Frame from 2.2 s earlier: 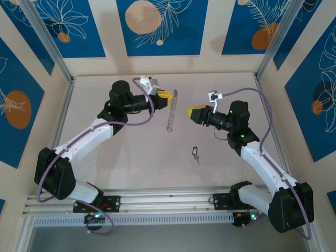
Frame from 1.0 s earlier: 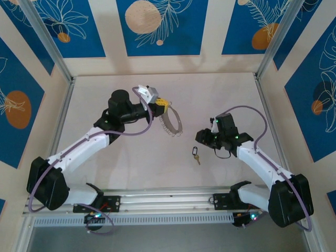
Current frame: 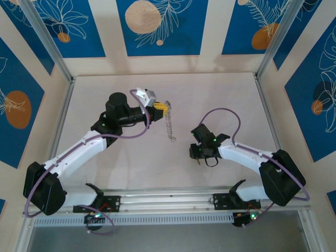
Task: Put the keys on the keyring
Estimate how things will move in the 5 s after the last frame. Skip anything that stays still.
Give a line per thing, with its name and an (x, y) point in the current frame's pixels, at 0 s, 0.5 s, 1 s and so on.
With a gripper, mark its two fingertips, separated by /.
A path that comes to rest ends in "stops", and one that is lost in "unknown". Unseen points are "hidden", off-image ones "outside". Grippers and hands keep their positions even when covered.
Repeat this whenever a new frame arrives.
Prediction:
key with black tag: (196, 155) (196, 155) (196, 155) (196, 155) (196, 155) (193, 141) (187, 121) (182, 116) (178, 111) stops
robot's right gripper: (193, 153)/(198, 153) (194, 153)/(198, 152) (194, 153)/(197, 153) (195, 153)/(196, 153) (195, 153)/(195, 153) (193, 134)/(193, 134) (190, 114)/(190, 114) (186, 103)/(186, 103) (178, 105)/(178, 105) (176, 105)/(176, 104) (179, 106)/(179, 106)

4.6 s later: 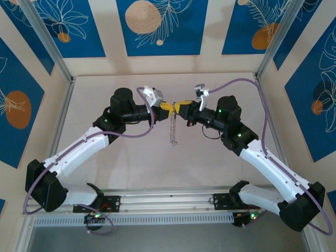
large metal keyring with small loops: (174, 123) (173, 122) (175, 122) (179, 118) (178, 114) (178, 110) (175, 107) (175, 107) (175, 108) (173, 106) (171, 105)
key with black tag: (175, 111) (177, 111) (177, 111) (179, 108) (179, 103) (180, 99) (178, 98) (177, 99) (177, 98) (177, 97) (176, 96)
robot's left gripper: (174, 109)/(174, 109) (174, 109)/(174, 109) (174, 107)/(175, 107) (177, 102)/(177, 102) (179, 96)/(179, 96) (176, 91)/(176, 91) (176, 90)/(176, 90) (175, 90)/(175, 90) (175, 89)/(175, 89) (174, 89)/(175, 89) (172, 88)/(173, 89)
robot's right gripper: (176, 104)/(176, 104) (180, 106)/(180, 106) (181, 107)/(181, 107) (182, 111)/(186, 109) (192, 101)/(196, 100) (187, 89)/(189, 88) (180, 90)/(181, 89) (179, 91)/(179, 91) (178, 90)/(178, 90) stops

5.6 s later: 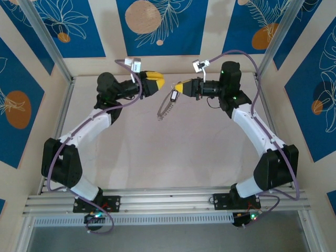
large metal keyring with small loops: (167, 103) (171, 108) stops
robot's left gripper: (162, 76)/(163, 80) (167, 81)/(168, 85) (169, 86)/(169, 89) (171, 87)/(171, 90) (173, 90)/(172, 91) (173, 90)/(173, 90) (171, 88)/(171, 88) stops
robot's right gripper: (176, 87)/(176, 87) (174, 93)/(174, 93) (173, 93)/(173, 93) (172, 94)/(172, 93) (172, 94)/(172, 94) (172, 94)/(172, 93) (179, 95)/(180, 93) (180, 94)/(182, 92) (175, 87)/(179, 85) (175, 88)/(175, 88) (176, 91)/(176, 91)

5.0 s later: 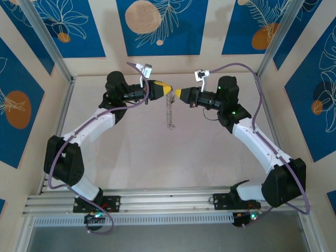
robot's right gripper: (176, 91)/(176, 91) (174, 94)/(175, 94) (180, 95)/(182, 94) (176, 89)/(178, 87) (173, 89)/(174, 88) (172, 90)/(172, 90) (174, 88)/(174, 88) (178, 84)/(178, 84) (177, 89)/(177, 89) stops

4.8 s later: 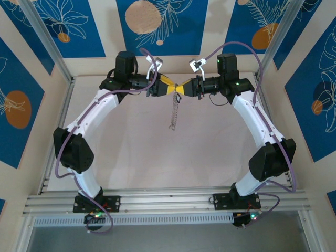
robot's right gripper: (176, 90)/(176, 89) (176, 90)/(176, 89) (176, 90)/(176, 90) (177, 88)/(177, 88) (178, 88)/(179, 87) (187, 99)/(190, 97) (187, 90)/(190, 90) (182, 87)/(184, 87) (181, 86)/(181, 86) (180, 88)/(180, 88) (176, 91)/(176, 91)

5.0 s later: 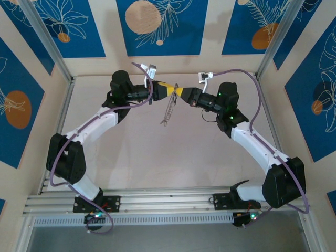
large metal keyring with small loops: (171, 105) (169, 104) (172, 104) (174, 103) (172, 101) (173, 100) (172, 101) (173, 101) (175, 100) (178, 100) (179, 106)
key with black tag: (175, 97) (174, 97) (175, 95) (178, 92) (177, 91) (177, 91) (176, 91) (176, 91) (178, 90) (183, 90) (183, 95)
robot's left gripper: (174, 89)/(174, 89) (174, 88)/(174, 88) (175, 88)/(175, 88) (175, 85)/(175, 85) (174, 83)/(174, 83) (174, 82)/(174, 82) (174, 82)/(174, 82) (174, 82)/(174, 82) (174, 82)/(174, 83) (170, 77)/(171, 82) (170, 77)/(171, 83)
robot's right gripper: (176, 91)/(177, 91) (174, 93)/(176, 94) (180, 98)/(182, 99) (189, 86)/(191, 86) (177, 82)/(179, 81) (176, 79)/(177, 79) (176, 80)/(176, 79) (175, 81)/(176, 81) (176, 81)/(176, 81) (184, 78)/(184, 78) (181, 86)/(181, 86)

